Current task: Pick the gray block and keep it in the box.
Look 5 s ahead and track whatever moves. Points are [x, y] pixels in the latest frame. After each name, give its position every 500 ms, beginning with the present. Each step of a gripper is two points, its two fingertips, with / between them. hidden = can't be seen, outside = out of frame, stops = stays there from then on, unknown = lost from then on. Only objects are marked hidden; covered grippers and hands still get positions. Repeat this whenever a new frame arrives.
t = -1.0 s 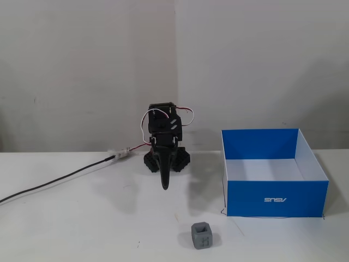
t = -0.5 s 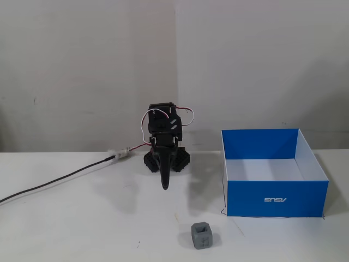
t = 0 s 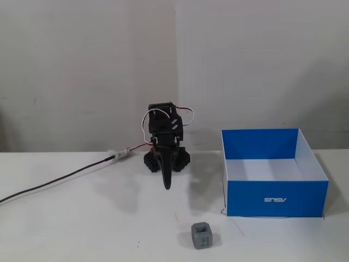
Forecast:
gray block: [202, 235] [202, 235] [202, 235] [202, 235] [199, 235] [200, 218] [230, 141] [255, 118] hidden hidden hidden
gripper: [169, 187]/[169, 187] [184, 167]/[184, 166] [185, 203]/[186, 203] [198, 219]/[202, 226] [198, 231]/[202, 241] [189, 221]/[191, 226] [224, 134]/[229, 131] [249, 125]/[257, 120] [215, 126]/[215, 125] [149, 113]/[149, 113] [157, 175]/[157, 175]

